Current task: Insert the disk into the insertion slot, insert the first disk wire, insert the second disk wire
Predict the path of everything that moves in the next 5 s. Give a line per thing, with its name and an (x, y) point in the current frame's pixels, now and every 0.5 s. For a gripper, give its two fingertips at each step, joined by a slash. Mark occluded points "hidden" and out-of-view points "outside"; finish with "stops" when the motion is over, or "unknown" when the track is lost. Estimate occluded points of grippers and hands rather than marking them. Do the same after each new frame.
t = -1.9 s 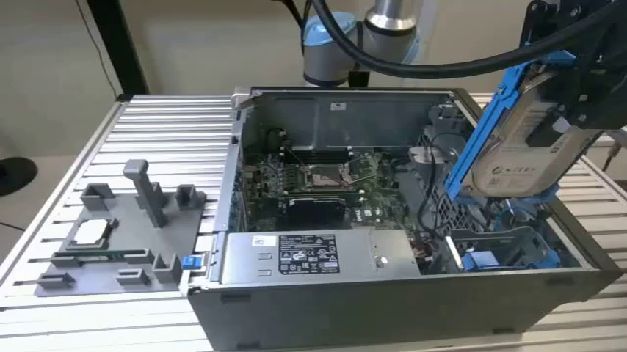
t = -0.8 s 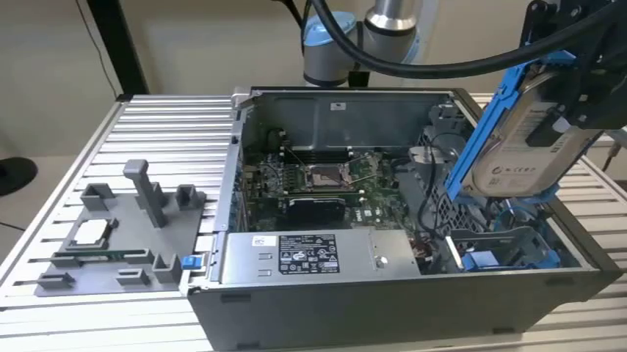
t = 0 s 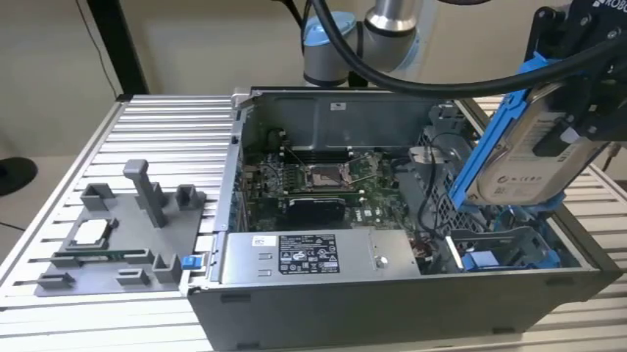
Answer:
hard disk in blue caddy: (544, 137) (549, 144) (554, 150) (557, 153) (560, 155) (562, 157) (563, 158) stops
gripper: (536, 146)/(536, 146) (541, 153)/(541, 153) (544, 159)/(544, 159) (548, 162)/(548, 162) (550, 164)/(550, 164) (551, 164)/(551, 164) (552, 165)/(552, 165) (554, 166)/(554, 166) stops

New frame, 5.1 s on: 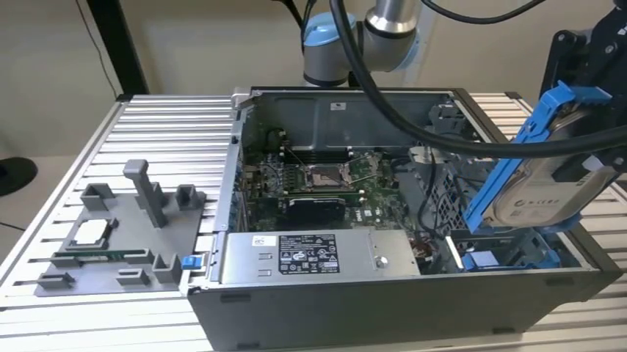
hard disk in blue caddy: (565, 162) (565, 167) (564, 174) (562, 179) (558, 184) (555, 189) (551, 192) (547, 193) (543, 195) (539, 197) (535, 200)
gripper: (554, 170)/(554, 170) (555, 174)/(555, 174) (553, 181)/(553, 181) (554, 188)/(554, 188) (553, 193)/(553, 193) (547, 196)/(547, 196) (540, 194)/(540, 194) (534, 191)/(534, 191) (533, 192)/(533, 192) (530, 196)/(530, 196) (527, 200)/(527, 200)

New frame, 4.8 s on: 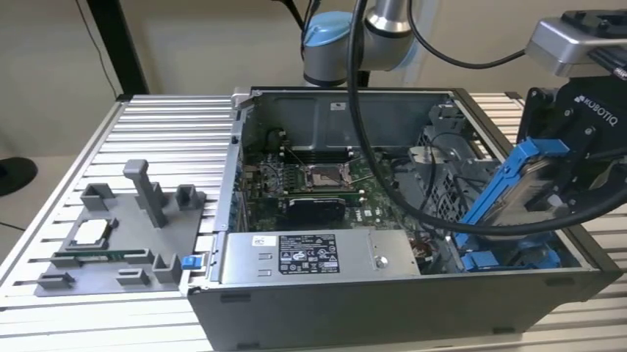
hard disk in blue caddy: (537, 198) (533, 203) (529, 208) (525, 214) (521, 220) (516, 226) (507, 236) (498, 246) (489, 256) (480, 266) (480, 266)
gripper: (528, 199)/(528, 199) (525, 203)/(525, 203) (521, 208)/(521, 208) (517, 213)/(517, 213) (513, 218)/(513, 218) (510, 221)/(510, 221) (510, 221)/(510, 221) (510, 221)/(510, 221) (497, 186)/(539, 247) stops

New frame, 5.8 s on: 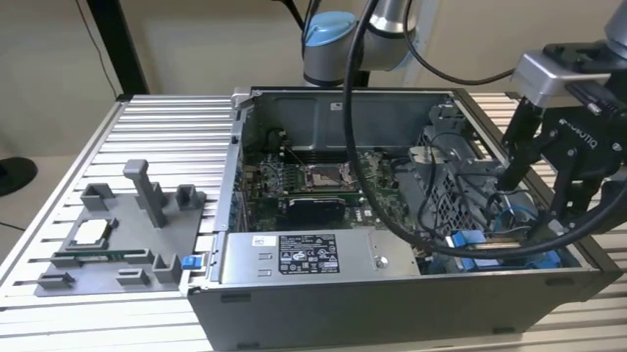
gripper: (504, 175)/(550, 236) (511, 164)/(560, 226) (511, 166)/(559, 228) (508, 163)/(556, 224) (508, 162)/(555, 222) (508, 161)/(556, 222) (508, 161)/(556, 222) (505, 158)/(552, 218) (500, 152)/(544, 208) (495, 147)/(538, 200) (495, 149)/(539, 201)

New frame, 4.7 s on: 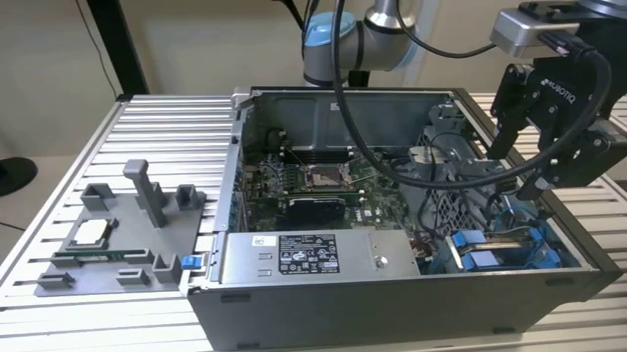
gripper: (494, 146)/(537, 198) (494, 151)/(539, 202) (490, 154)/(534, 205) (489, 156)/(534, 206) (488, 155)/(534, 205) (488, 154)/(535, 203) (488, 154)/(537, 202) (488, 153)/(539, 201) (488, 154)/(539, 202) (489, 155)/(540, 203) (509, 186)/(509, 186)

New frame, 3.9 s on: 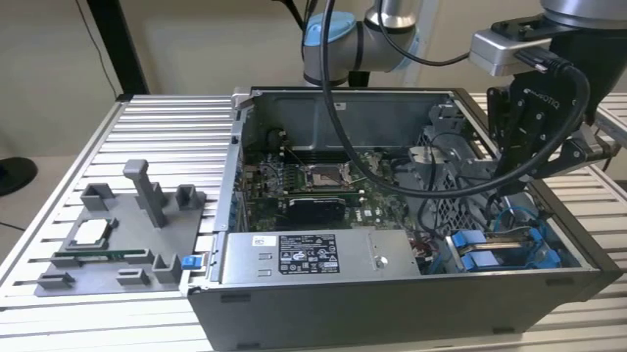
gripper: (488, 154)/(539, 201) (489, 155)/(540, 203) (509, 186)/(509, 186) (509, 186)/(509, 186) (508, 187)/(508, 187) (511, 191)/(511, 191) (517, 198)/(517, 198) (522, 204)/(522, 204) stops

